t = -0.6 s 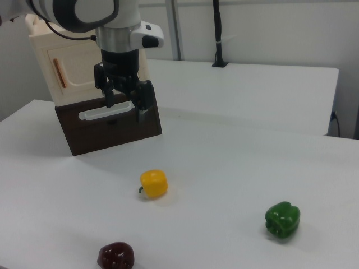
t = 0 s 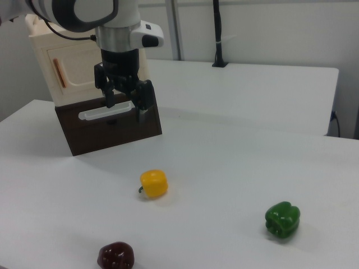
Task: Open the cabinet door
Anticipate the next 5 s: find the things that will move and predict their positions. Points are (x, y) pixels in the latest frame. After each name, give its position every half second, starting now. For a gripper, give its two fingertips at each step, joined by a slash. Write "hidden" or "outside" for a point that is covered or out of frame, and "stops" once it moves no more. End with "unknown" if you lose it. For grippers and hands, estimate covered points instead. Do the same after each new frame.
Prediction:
gripper: (140, 120)/(113, 108) (140, 120)/(113, 108) (139, 119)/(111, 107) (137, 118)/(109, 106) (133, 116)/(104, 105) (123, 98)/(92, 94) (91, 77)/(61, 78) (75, 68)/(52, 70) (69, 72)/(52, 74) (65, 74)/(60, 75) (65, 74)/(61, 75)

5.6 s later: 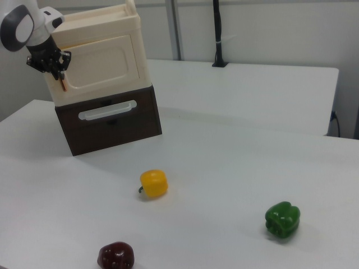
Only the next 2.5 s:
cream cabinet door with orange handle: (95, 67) (103, 73) (120, 75) (130, 74) (139, 72) (144, 71)
gripper: (65, 78)/(61, 78) (87, 88)/(73, 88) (117, 100)/(90, 97) (125, 104)/(102, 98) (132, 116)/(103, 109) (133, 118)/(104, 111)

